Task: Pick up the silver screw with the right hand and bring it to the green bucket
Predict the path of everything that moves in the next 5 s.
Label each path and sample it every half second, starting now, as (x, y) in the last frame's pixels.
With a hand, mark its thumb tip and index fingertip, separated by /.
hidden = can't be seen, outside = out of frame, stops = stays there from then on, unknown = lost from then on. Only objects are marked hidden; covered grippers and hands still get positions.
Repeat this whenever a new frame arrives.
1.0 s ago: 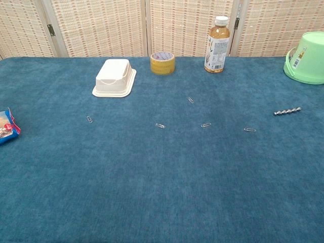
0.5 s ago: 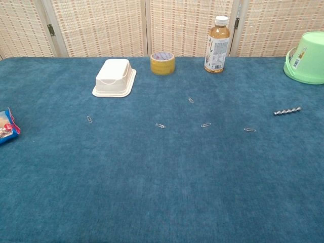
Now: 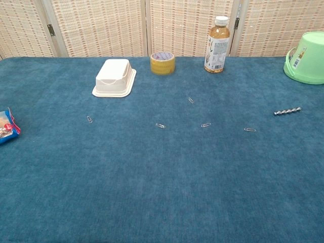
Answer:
silver magnetic bead stick: (288, 111) (288, 111) (288, 111) (288, 111) (288, 111) (288, 111) (288, 111) (287, 110) (284, 105) (277, 97) (270, 89)
right robot hand: outside (305, 112)/(290, 96) (290, 114)/(284, 105) (282, 111)/(278, 106) (283, 112)/(278, 108) (283, 115)/(278, 111) (280, 116)/(277, 113) (280, 115)/(278, 112) (281, 107)/(278, 104) (281, 95)/(277, 90) (275, 86)/(271, 81)

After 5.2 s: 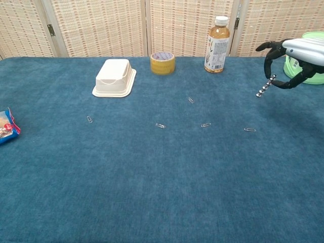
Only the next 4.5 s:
silver magnetic bead stick: (266, 86) (255, 90) (258, 111) (257, 117) (256, 109) (283, 93) (310, 105) (321, 129) (308, 131) (300, 133)
metal paper clip: (250, 130) (250, 130) (250, 130) (250, 130) (250, 121) (273, 107) (300, 118) (315, 142) (312, 146) (311, 143)
right robot hand: (272, 83)/(268, 77) (261, 86)/(257, 82) (265, 107)/(260, 102) (263, 113)/(258, 108) (262, 105)/(258, 100) (291, 89)/(287, 84) outside outside (323, 119)/(303, 91) outside

